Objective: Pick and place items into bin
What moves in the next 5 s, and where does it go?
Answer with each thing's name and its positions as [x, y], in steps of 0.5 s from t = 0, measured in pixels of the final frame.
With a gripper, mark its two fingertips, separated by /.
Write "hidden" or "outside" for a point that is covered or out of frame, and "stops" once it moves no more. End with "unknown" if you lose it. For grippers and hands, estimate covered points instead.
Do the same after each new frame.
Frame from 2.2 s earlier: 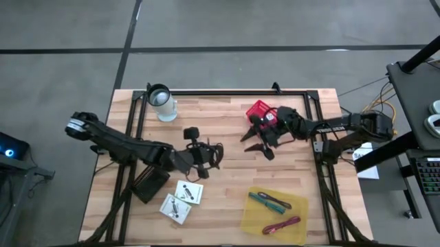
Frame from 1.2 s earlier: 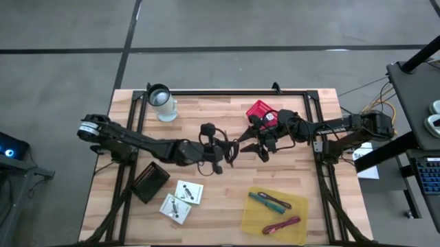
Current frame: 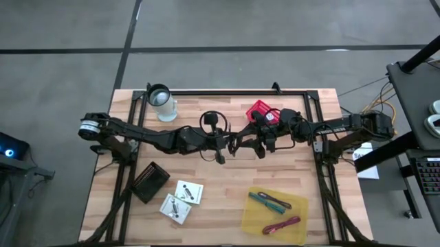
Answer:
coiled black cable: [233, 144] [232, 143] [230, 141] [235, 143] [252, 164] [267, 195] [269, 201] [272, 205] [273, 207] [268, 211] [261, 217]
robot's left gripper: [236, 131]/[236, 131] [236, 131]/[236, 131] [231, 123]/[233, 129] [216, 119]/[218, 129] [211, 121]/[214, 130] stops
robot's right gripper: [237, 144]/[236, 136] [237, 141]/[237, 139] [236, 136]/[236, 136] [238, 135]/[238, 135] [260, 162]/[260, 162] [265, 188]/[265, 188] [267, 195]/[266, 195] [272, 200]/[271, 200] [272, 201]/[271, 200] [273, 202]/[270, 200] [263, 193]/[258, 187]

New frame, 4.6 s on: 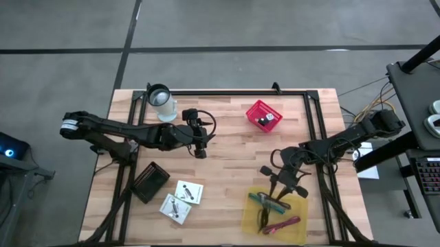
robot's left gripper: [211, 121]/[213, 131] [211, 121]/[213, 131] [209, 130]/[211, 139] [206, 150]/[208, 159] [205, 164]/[207, 173] [205, 168]/[207, 177] [196, 180]/[199, 188] [180, 190]/[183, 199] [174, 206]/[178, 213] [170, 212]/[171, 219] [169, 208]/[170, 215]
robot's right gripper: [274, 202]/[269, 199] [256, 182]/[252, 174] [249, 158]/[248, 152] [248, 151]/[248, 146] [248, 141]/[248, 136] stops

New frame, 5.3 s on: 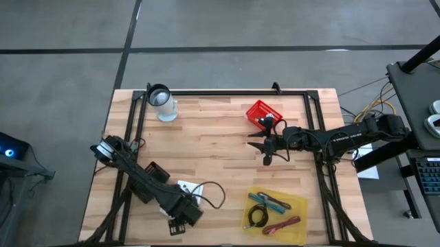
small white adapter box: [175, 209] hidden hidden hidden [182, 207] [183, 207] [184, 207] [184, 208] [181, 204] [177, 199] [173, 193]
small white adapter box: [189, 192] [189, 192] [189, 192] [190, 191] [191, 188] [192, 188] [192, 187] stops
robot's left gripper: [175, 210]/[176, 221] [174, 216]/[173, 228] [175, 214]/[174, 226] [178, 211]/[175, 222] [179, 210]/[177, 221] [182, 211]/[181, 217] [184, 215]/[184, 217] [183, 217]/[183, 217] [184, 216]/[184, 217] [183, 212]/[183, 213] [173, 201]/[173, 201]

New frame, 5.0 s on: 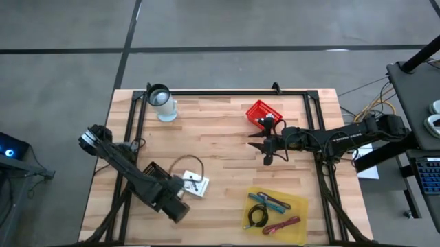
small white adapter box: [173, 193] [157, 185] [152, 185] stops
robot's left gripper: [173, 201]/[173, 201] [161, 189]/[162, 189] [158, 185]/[158, 185] [156, 184]/[158, 185] [155, 183]/[159, 185] [158, 181]/[162, 184] [175, 178]/[178, 181] [194, 190]/[194, 195] [190, 192]/[190, 197] stops

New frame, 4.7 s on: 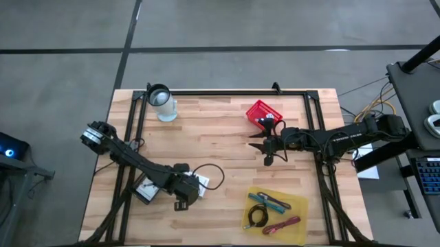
small white adapter box: [194, 184] [194, 184] [194, 183] [186, 175] [171, 171] [157, 178] [153, 180] [151, 182] stops
robot's left gripper: [191, 189]/[191, 193] [190, 189]/[190, 193] [190, 191]/[190, 191] [191, 185]/[191, 185] [171, 184]/[171, 184] [160, 187]/[160, 187] [155, 186]/[155, 186] [156, 186]/[157, 187] [154, 186]/[156, 188] [185, 162]/[186, 165] [203, 149]/[203, 152]

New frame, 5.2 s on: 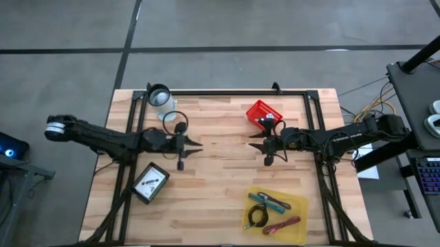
robot's left gripper: [202, 144]/[202, 147] [201, 142]/[201, 144] [187, 146]/[187, 146] [181, 147]/[181, 147] [179, 147]/[179, 147] [179, 147]/[179, 147] [178, 148]/[178, 148] [177, 147]/[177, 147] stops
robot's right gripper: [248, 143]/[248, 138] [249, 143]/[248, 138] [249, 143]/[249, 138] [247, 143]/[247, 138] [260, 143]/[260, 141] [270, 145]/[270, 145] [274, 140]/[274, 140] [274, 136]/[274, 136] [276, 138]/[276, 138] stops

